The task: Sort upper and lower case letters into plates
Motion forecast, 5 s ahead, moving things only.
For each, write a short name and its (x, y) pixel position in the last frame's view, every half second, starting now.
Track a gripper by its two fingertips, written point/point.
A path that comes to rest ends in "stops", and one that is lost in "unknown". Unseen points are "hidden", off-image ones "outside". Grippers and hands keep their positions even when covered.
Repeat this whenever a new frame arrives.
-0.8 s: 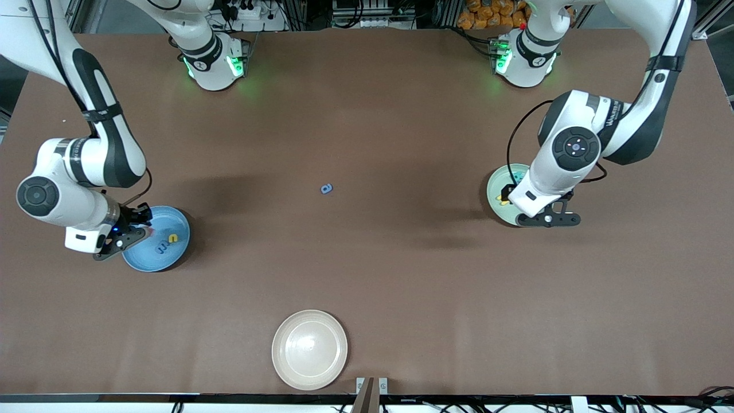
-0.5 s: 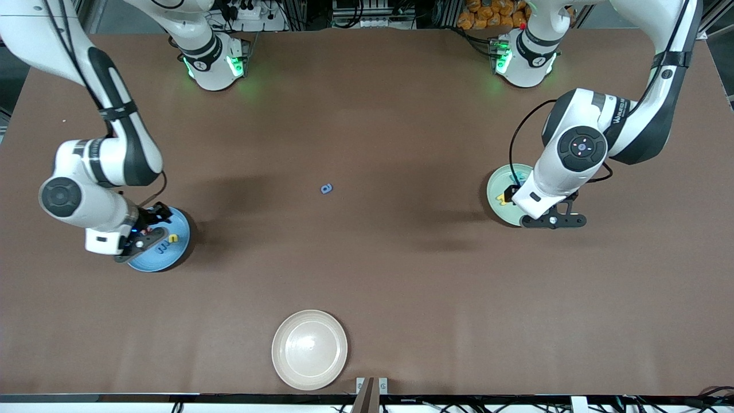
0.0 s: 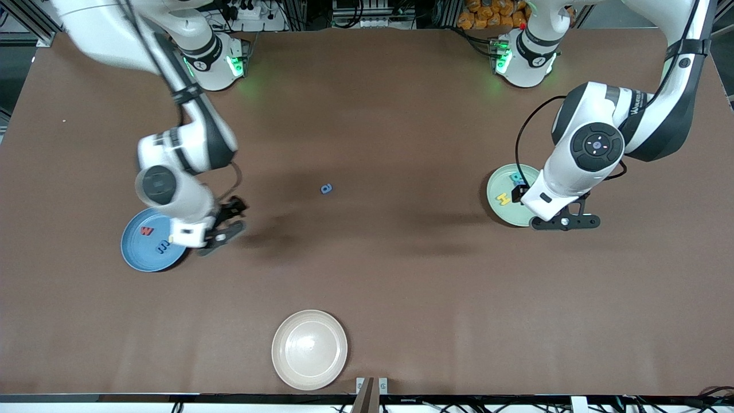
blue lowercase letter g: (327, 188) hidden hidden hidden hidden hidden hidden hidden hidden (167, 227) (167, 227)
robot's left gripper: (523, 202)/(562, 200) (532, 198)/(573, 195) (549, 200)/(592, 197) (598, 193)/(643, 187) (604, 164)/(649, 158) (594, 154)/(639, 149) (581, 147)/(628, 146) stops
robot's right gripper: (215, 233)/(243, 215) (298, 204)/(325, 189) (317, 198)/(342, 185) (313, 198)/(338, 185) (313, 196)/(335, 185) (320, 196)/(330, 191) (271, 227)/(282, 222) (169, 240)/(181, 235) (151, 239)/(169, 230) (118, 219)/(152, 206) (47, 179)/(93, 171)

